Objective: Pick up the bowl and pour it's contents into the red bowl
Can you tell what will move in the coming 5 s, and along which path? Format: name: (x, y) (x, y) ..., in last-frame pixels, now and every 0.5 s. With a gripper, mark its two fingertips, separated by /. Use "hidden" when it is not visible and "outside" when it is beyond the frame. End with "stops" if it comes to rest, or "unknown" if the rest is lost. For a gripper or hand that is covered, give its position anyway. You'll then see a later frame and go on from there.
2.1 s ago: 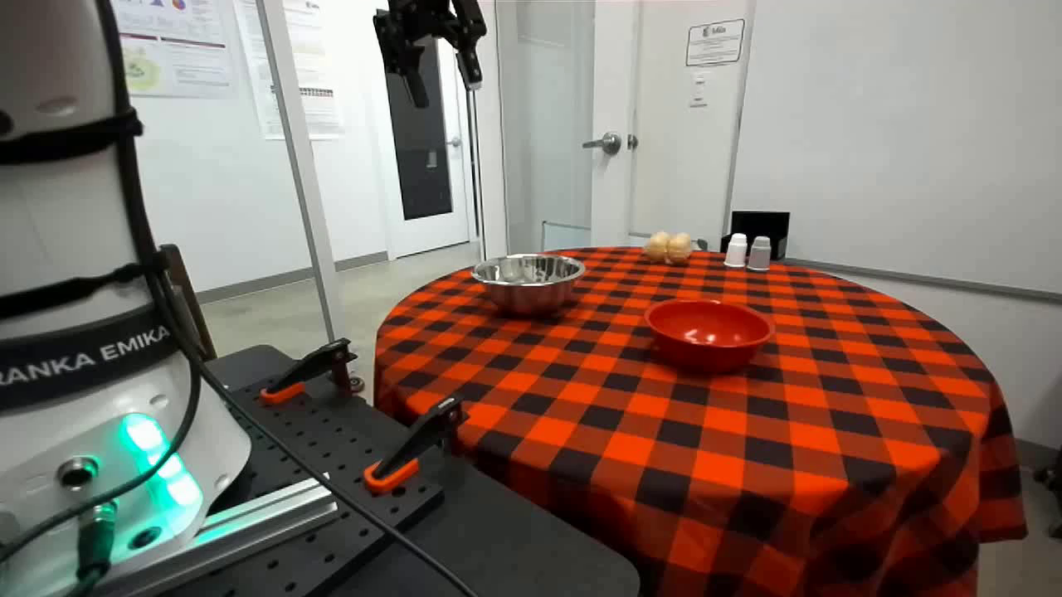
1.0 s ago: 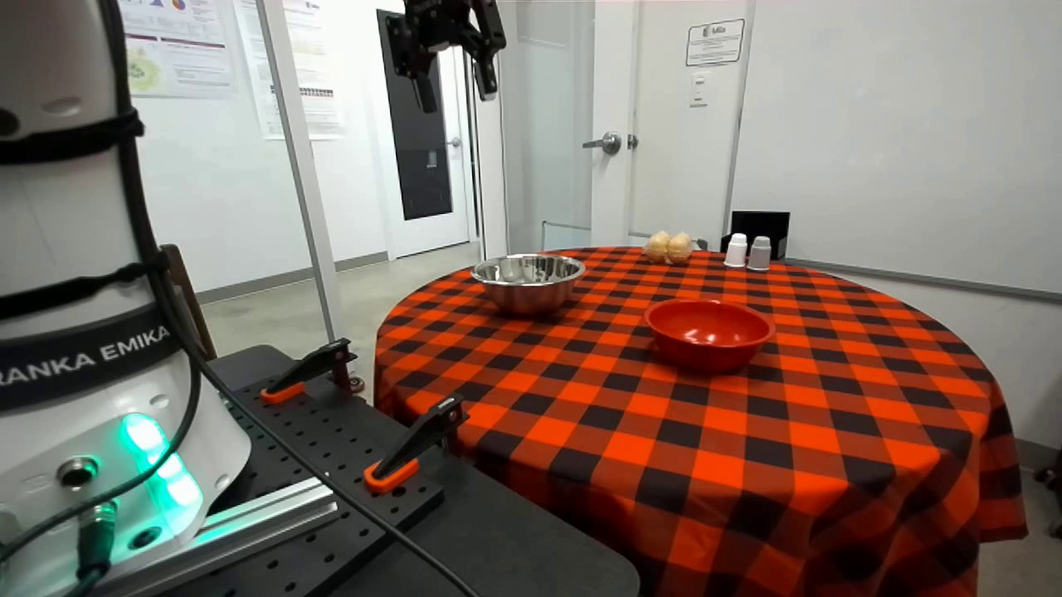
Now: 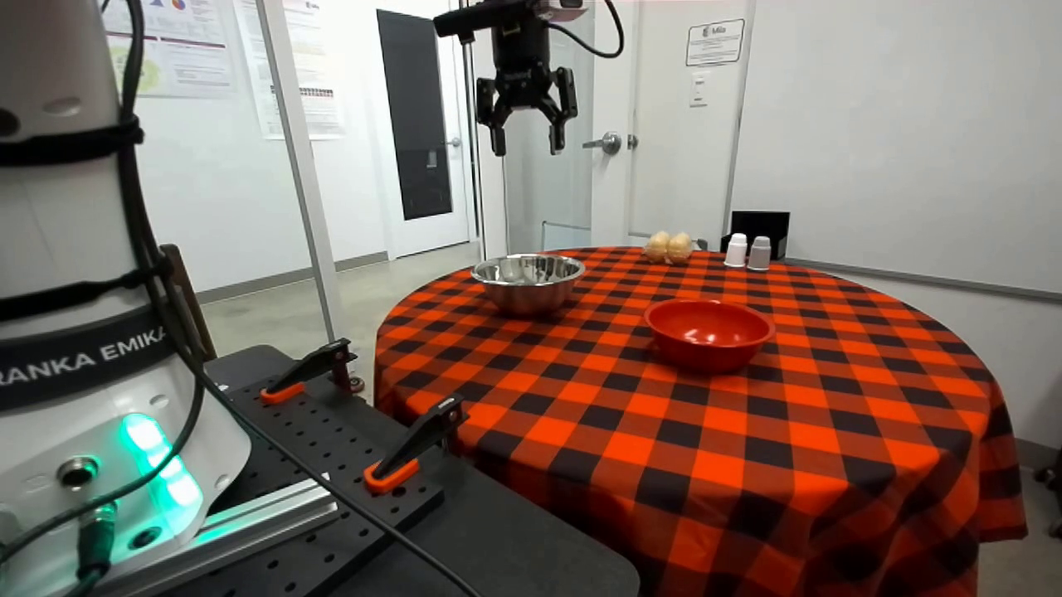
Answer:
silver metal bowl: (528, 284) (528, 284) (528, 284) (528, 284) (528, 284) (528, 284) (530, 280) (532, 277) (531, 263) (529, 239) (527, 215)
gripper: (557, 156)/(505, 158) (579, 180)/(527, 181) (594, 209)/(545, 210) (595, 249)/(553, 246) (593, 274)/(554, 269) (582, 291)/(551, 286) (572, 292)/(562, 291) (570, 290)/(567, 289) (579, 282)/(576, 281) (576, 252)/(573, 251) (572, 222)/(569, 221)

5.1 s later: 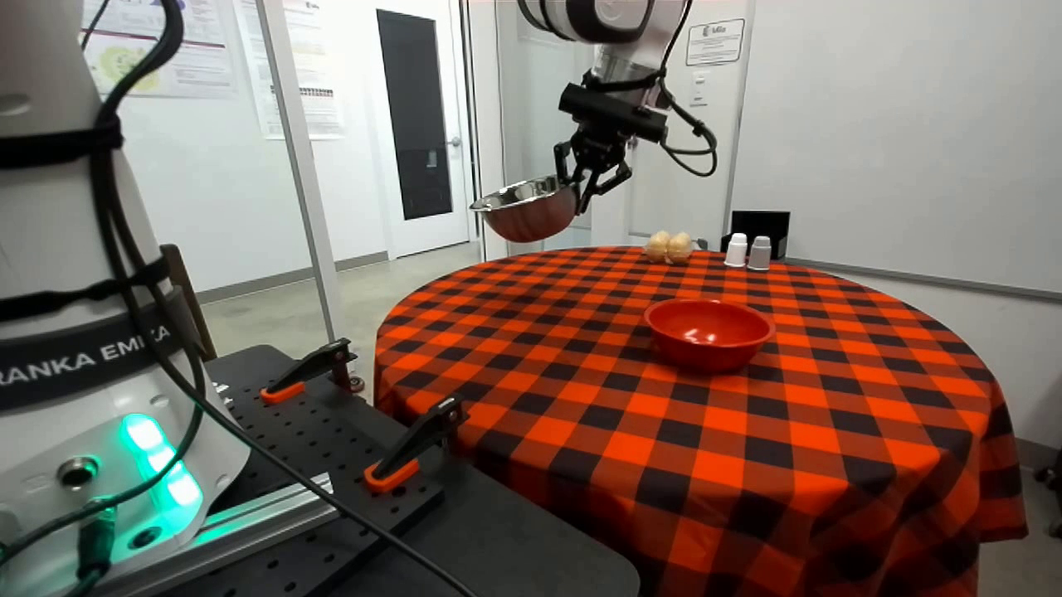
silver metal bowl: (526, 209) (597, 197) (667, 186) (681, 181) (694, 176) (710, 178) (732, 190) (749, 186) (749, 184) (753, 181) (764, 176)
dark coffee beans: hidden hidden hidden hidden hidden hidden hidden (705, 290) (703, 307) (702, 321) (702, 329)
gripper: (578, 217)/(574, 215) (646, 188)/(641, 187) (742, 182)/(736, 182) (815, 156)/(807, 158) (801, 136)/(794, 139) (786, 156)/(780, 159) (808, 165)/(802, 168) (827, 139)/(821, 145) (813, 133)/(807, 138) (807, 128)/(802, 133) (819, 114)/(814, 120)

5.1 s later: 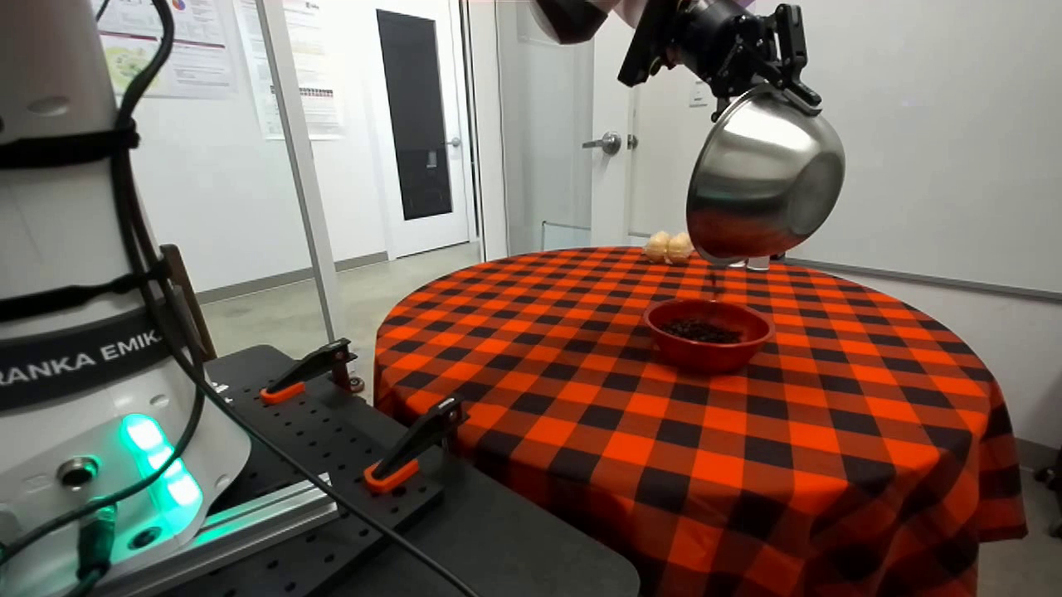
silver metal bowl: (765, 176) (744, 181) (709, 184) (740, 184) (760, 161) (719, 169) (677, 177) (636, 183) (596, 173) (544, 191) (500, 211)
gripper: (821, 112)/(816, 118) (791, 119)/(787, 125) (748, 121)/(745, 127) (781, 117)/(777, 123) (786, 83)/(784, 90) (754, 65)/(752, 71) (722, 131)/(719, 136) (681, 144)/(677, 148) (644, 149)/(640, 151) (581, 184)/(578, 184) (544, 219)/(541, 217)

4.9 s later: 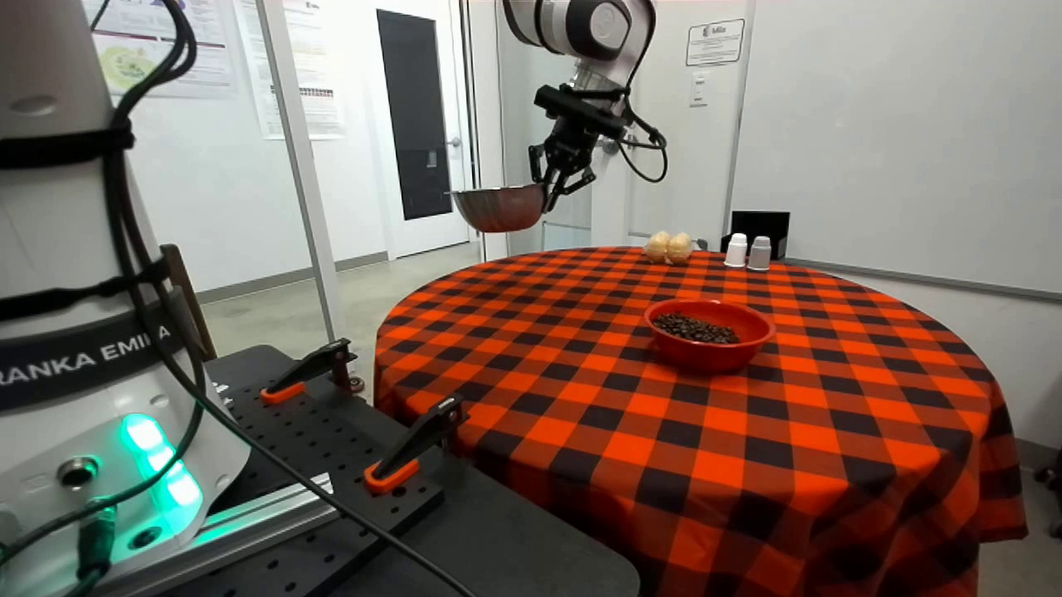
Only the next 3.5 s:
silver metal bowl: (499, 206) (506, 246) (516, 267) (536, 273) stops
gripper: (546, 214)/(543, 213) (549, 257)/(546, 255) (560, 277)/(557, 275) (578, 282)/(575, 280) (585, 288)/(578, 284) (598, 271)/(566, 256) (596, 215)/(546, 211) (575, 108)/(521, 114)

